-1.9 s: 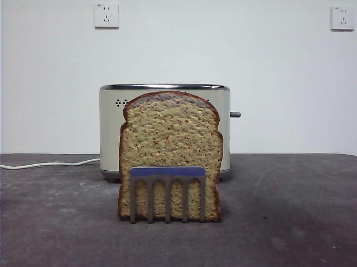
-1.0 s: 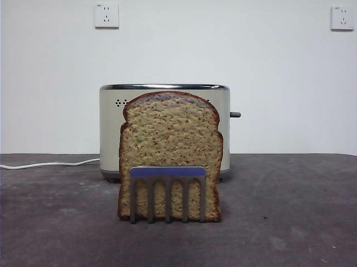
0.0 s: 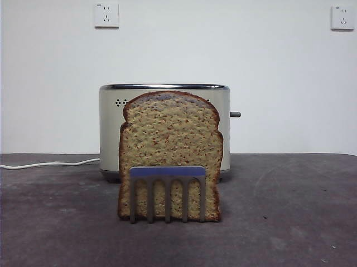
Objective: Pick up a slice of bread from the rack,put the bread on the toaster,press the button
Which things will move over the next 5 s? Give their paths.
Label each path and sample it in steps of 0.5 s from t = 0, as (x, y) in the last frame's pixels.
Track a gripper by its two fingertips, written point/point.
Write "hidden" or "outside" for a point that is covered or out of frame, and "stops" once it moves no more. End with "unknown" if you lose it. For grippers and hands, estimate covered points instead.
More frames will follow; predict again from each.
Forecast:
slice of brown bread: (170, 157) (170, 157) (170, 157) (171, 151) (174, 92) (170, 13) (159, 28) (160, 52) (162, 71) (162, 89) (162, 100)
left gripper: outside outside (172, 108)/(173, 103) (174, 112)/(174, 108) (175, 102)/(175, 98) outside outside (159, 33)/(159, 31) (162, 48)/(162, 46) outside outside

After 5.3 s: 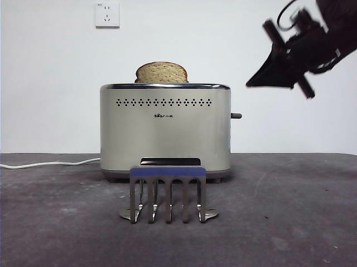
slice of brown bread: (162, 100) (162, 100) (162, 106) (162, 117) (161, 120) (161, 120) (164, 104) (164, 95) (162, 96) stops
gray toaster lever: (236, 116) (236, 116) (236, 123) (236, 136) (235, 141) (235, 141) (235, 125) (235, 115) stops
right gripper: (246, 85)/(248, 86) (237, 96)/(238, 97) (235, 117)/(236, 119) (231, 130)/(233, 132) (231, 136)/(233, 137) (231, 136)/(233, 137) (240, 83)/(242, 85) outside outside outside outside

